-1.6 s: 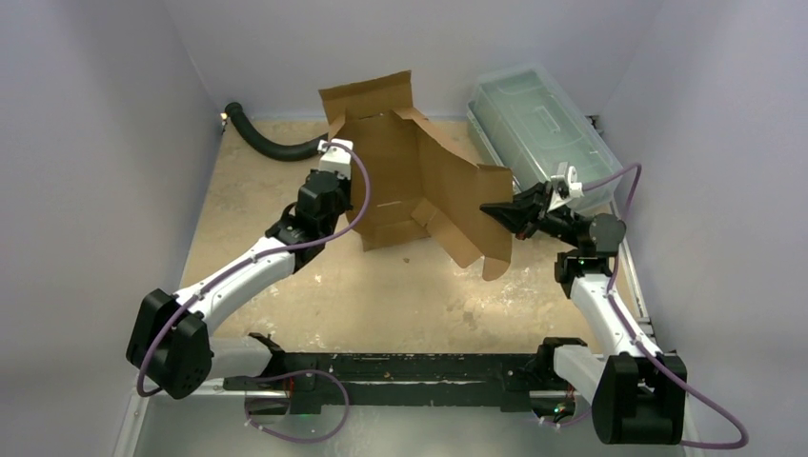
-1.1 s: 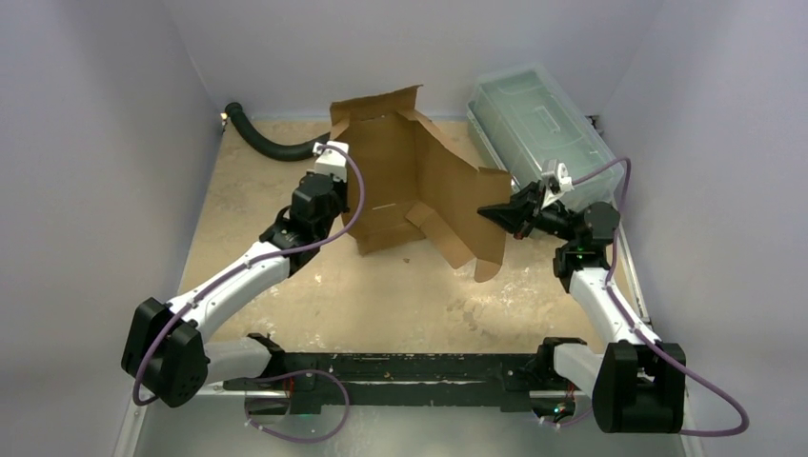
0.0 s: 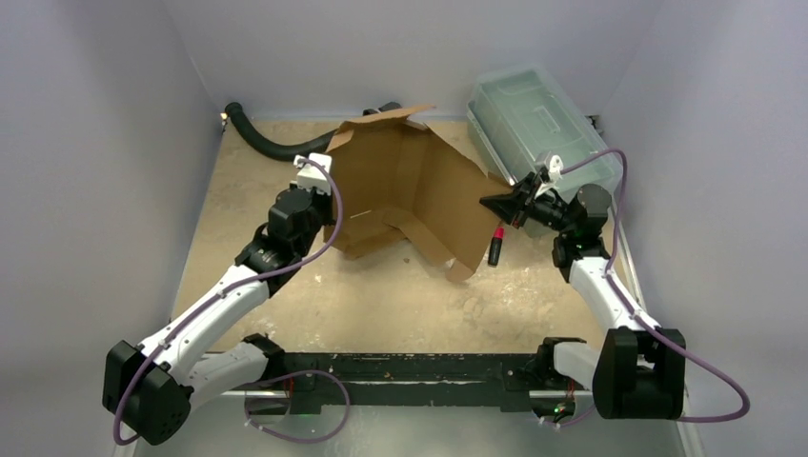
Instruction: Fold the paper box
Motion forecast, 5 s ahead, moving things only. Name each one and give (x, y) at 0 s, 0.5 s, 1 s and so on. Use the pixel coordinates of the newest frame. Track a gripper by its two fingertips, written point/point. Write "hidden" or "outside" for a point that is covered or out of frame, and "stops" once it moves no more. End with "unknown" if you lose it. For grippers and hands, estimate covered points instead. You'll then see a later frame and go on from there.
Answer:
brown cardboard box: (410, 189) (410, 194) (410, 198) (409, 195) (410, 199) (413, 203) (410, 207) (408, 210) stops
robot's left gripper: (327, 189)/(328, 189) (329, 192)/(330, 192) (329, 198)/(331, 198) (329, 198)/(330, 199) (331, 198)/(333, 198) (327, 200)/(351, 204) (321, 201)/(348, 211) (309, 145)/(342, 162) (341, 151)/(367, 173) (318, 154)/(348, 177) (319, 149)/(347, 172)
robot's right gripper: (481, 198)/(482, 195) (473, 201)/(476, 197) (467, 202)/(469, 199) (471, 197)/(471, 197) (468, 203)/(468, 203) (472, 198)/(472, 198) stops

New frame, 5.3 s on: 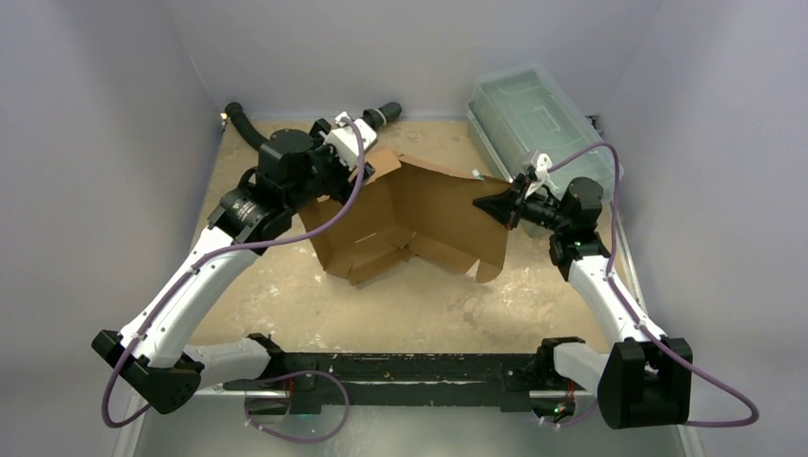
robot's left gripper: (338, 147)/(363, 173) (346, 150)/(368, 180) (339, 149)/(361, 177) (343, 150)/(360, 170) (353, 152)/(366, 164) (339, 167)/(359, 176) (314, 235)/(342, 236) (267, 203)/(299, 194) (292, 199)/(308, 195) (295, 187)/(304, 185) (304, 180)/(307, 180)

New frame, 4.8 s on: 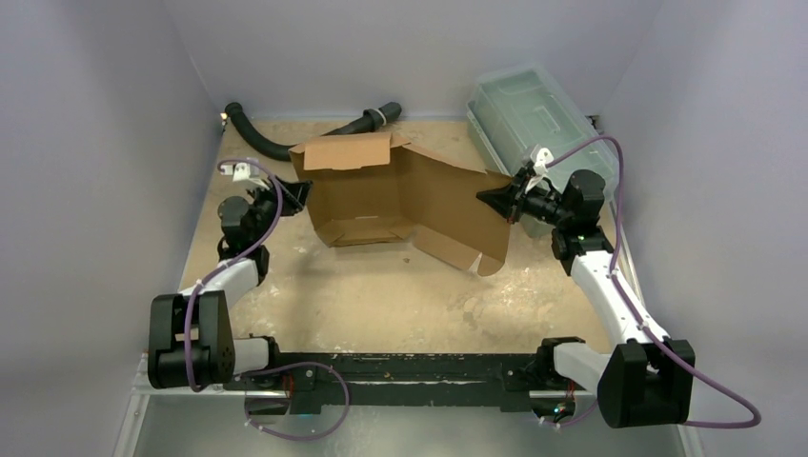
robot's left gripper: (299, 182)/(309, 181) (317, 187)/(318, 187) (277, 201)/(292, 195) (296, 187)/(308, 185) (307, 179)/(310, 179) (322, 198)/(323, 198) (329, 201)/(330, 201) (327, 194)/(328, 195) (334, 196)/(338, 196) (333, 197)/(346, 199) (331, 204)/(346, 205)

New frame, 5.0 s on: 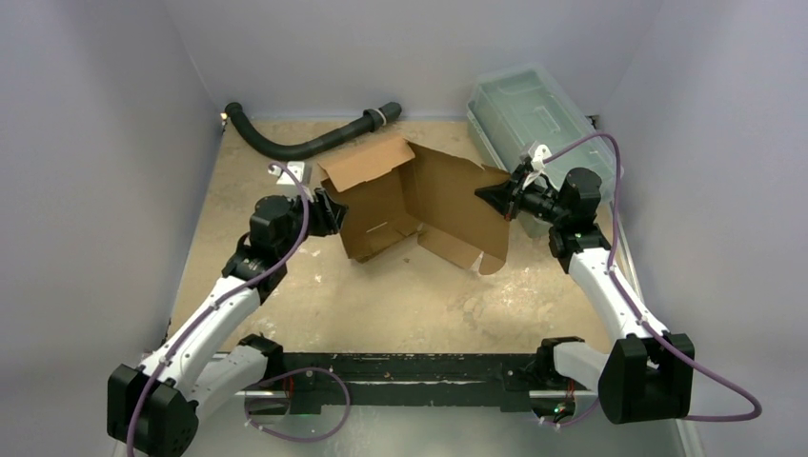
robot's left gripper: (331, 205)/(346, 206) (324, 213)/(340, 214) (303, 154)/(330, 166) (330, 143)/(351, 165) (340, 145)/(359, 171) (345, 149)/(363, 175) (344, 145)/(364, 179) (354, 153)/(369, 181) (352, 145)/(368, 172) (356, 139)/(380, 174) (290, 199)/(326, 209)

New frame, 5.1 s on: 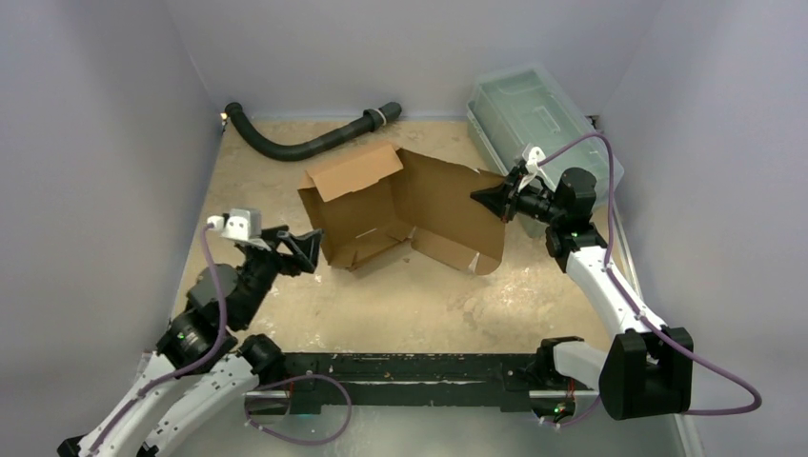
robot's left gripper: (290, 224)/(322, 228) (298, 240)/(328, 236) (302, 223)/(318, 218) (319, 220)/(321, 220) (326, 213)/(327, 213) (326, 205)/(327, 205) (327, 199)/(332, 198) (332, 198)/(336, 197) (336, 202)/(342, 201) (335, 208)/(344, 208) (331, 214)/(341, 214)

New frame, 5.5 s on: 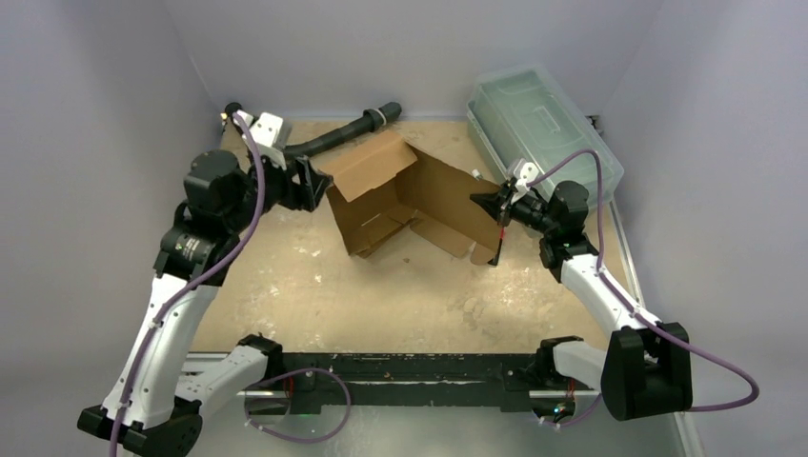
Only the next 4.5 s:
robot's left gripper: (305, 165)/(331, 176) (355, 152)/(382, 184) (354, 145)/(377, 178) (346, 147)/(368, 180) (344, 145)/(365, 180) (348, 145)/(370, 184) (355, 149)/(375, 188) (349, 146)/(366, 182) (346, 145)/(364, 180) (339, 137)/(359, 171)

